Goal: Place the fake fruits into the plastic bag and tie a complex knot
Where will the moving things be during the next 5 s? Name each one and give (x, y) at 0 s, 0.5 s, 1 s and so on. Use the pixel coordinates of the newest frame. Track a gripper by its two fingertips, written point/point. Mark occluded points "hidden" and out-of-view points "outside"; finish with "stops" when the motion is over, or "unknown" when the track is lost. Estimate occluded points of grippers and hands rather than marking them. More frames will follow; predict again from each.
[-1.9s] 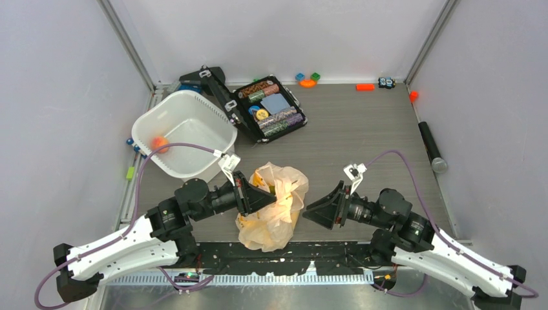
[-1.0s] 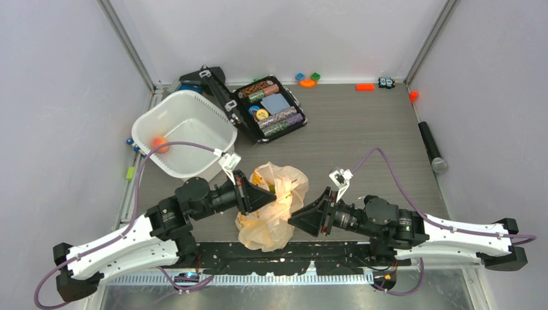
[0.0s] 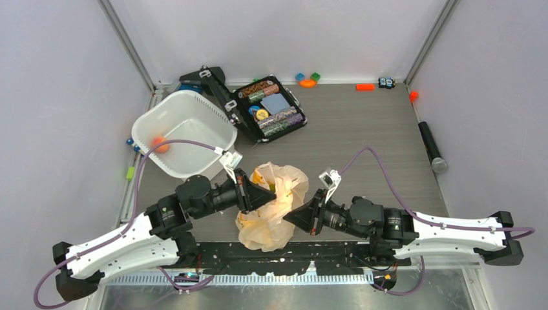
peach plastic bag with fake fruits: (271, 206) (270, 211) (279, 213) (287, 211) (281, 215) (282, 214) (283, 214) (284, 214) (284, 216) stops
robot's left gripper: (275, 194)/(275, 194) (261, 187)/(261, 187) (244, 169)/(244, 169) (234, 180)/(235, 181) (234, 178)/(251, 189) (231, 179)/(251, 192) (235, 181)/(254, 195) (236, 182)/(255, 196) (247, 184)/(264, 199) (268, 184)/(285, 196) (264, 192)/(272, 197)
robot's right gripper: (284, 216)/(284, 215) (296, 207)/(296, 207) (314, 190)/(314, 190) (318, 197)/(318, 197) (311, 200)/(329, 190) (308, 192)/(327, 176) (289, 190)/(305, 174) (289, 192)/(299, 180) (290, 191)/(291, 190) stops

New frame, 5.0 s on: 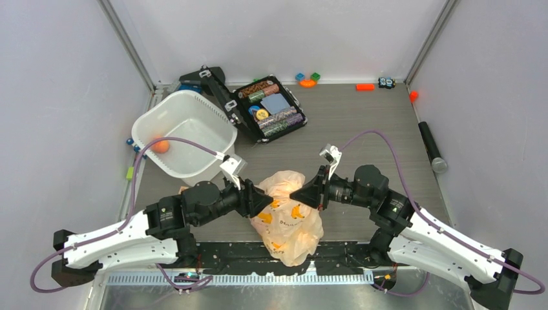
peach plastic bag with fake fruits: (287, 218) (287, 219) (287, 223) (290, 227) (293, 229) stops
robot's left gripper: (265, 192)/(273, 197) (263, 196)/(266, 199) (267, 198)/(268, 198) (270, 201)/(270, 201) (282, 203)/(283, 204) (284, 214)/(286, 222) (286, 202)/(291, 216) (284, 205)/(294, 218) (279, 201)/(287, 211) (283, 198)/(292, 208) (284, 199)/(292, 207)
robot's right gripper: (291, 195)/(292, 194) (290, 200)/(290, 200) (289, 205)/(289, 204) (289, 206)/(289, 206) (289, 206)/(289, 206) (287, 205)/(287, 204) (290, 201)/(290, 201) (293, 200)/(293, 200) (294, 202)/(294, 202) stops

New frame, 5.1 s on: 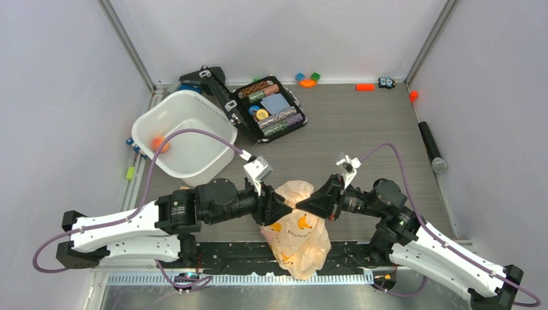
robot's left gripper: (285, 199)/(292, 208) (287, 201)/(294, 208) (291, 204)/(291, 205) (291, 204)/(292, 205) (291, 207)/(291, 207) (287, 206)/(290, 211) (296, 211)/(301, 219) (293, 210)/(295, 216) (292, 207)/(294, 212) (286, 200)/(293, 206) (296, 204)/(298, 207)

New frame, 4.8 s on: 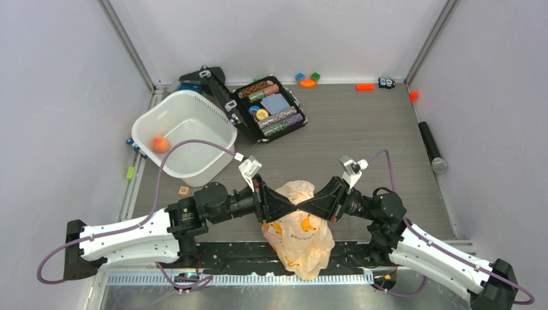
robot's left gripper: (294, 203)/(298, 207) (296, 204)/(296, 204) (292, 196)/(292, 196) (295, 195)/(295, 195) (296, 195)/(296, 195) (296, 194)/(296, 195) (295, 194)/(296, 194) (295, 194)/(295, 194) (293, 194)/(295, 195) (271, 188)/(284, 194) (282, 199)/(291, 200)
robot's right gripper: (297, 205)/(296, 204) (296, 203)/(296, 202) (304, 202)/(311, 188) (310, 198)/(321, 183) (299, 203)/(311, 189) (298, 200)/(310, 190) (294, 204)/(304, 193) (291, 206)/(299, 194) (293, 200)/(293, 199) (296, 194)/(296, 194) (296, 193)/(296, 193)

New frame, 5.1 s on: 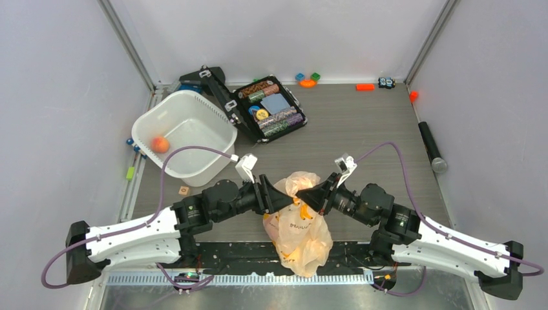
robot's left gripper: (285, 198)/(293, 198) (290, 200)/(292, 200) (287, 199)/(293, 200) (267, 194)/(276, 200) (284, 195)/(293, 201) (288, 196)/(288, 197) (283, 198)/(283, 198) (280, 198)/(280, 198) (276, 198)/(276, 198) stops
robot's right gripper: (296, 193)/(296, 193) (293, 196)/(294, 195) (290, 200)/(290, 199) (292, 197)/(293, 197) (291, 196)/(291, 196) (290, 197)/(294, 194) (307, 191)/(324, 179) (318, 206)/(336, 193) (296, 211)/(308, 196) (297, 208)/(306, 198) (299, 204)/(306, 196)

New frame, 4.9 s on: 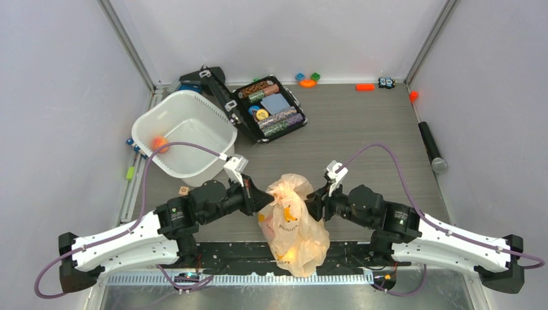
peach plastic bag with fake fruits: (293, 225) (292, 225) (291, 224) (293, 208) (296, 201) (298, 202) stops
robot's left gripper: (273, 196)/(273, 196) (273, 196)/(273, 196) (267, 195)/(268, 195) (256, 177)/(257, 178) (266, 183)/(266, 183) (275, 183)/(275, 183) (278, 184)/(279, 184) (284, 181)/(287, 184) (290, 177)/(300, 184) (300, 173)/(307, 176) (307, 174)/(308, 174)
robot's right gripper: (300, 204)/(307, 196) (291, 213)/(301, 201) (296, 199)/(296, 199) (323, 170)/(324, 170) (304, 187)/(318, 176) (304, 190)/(315, 176) (293, 192)/(304, 176) (298, 183)/(298, 182) (298, 184)/(298, 183) (299, 185)/(299, 185) (299, 191)/(308, 177)

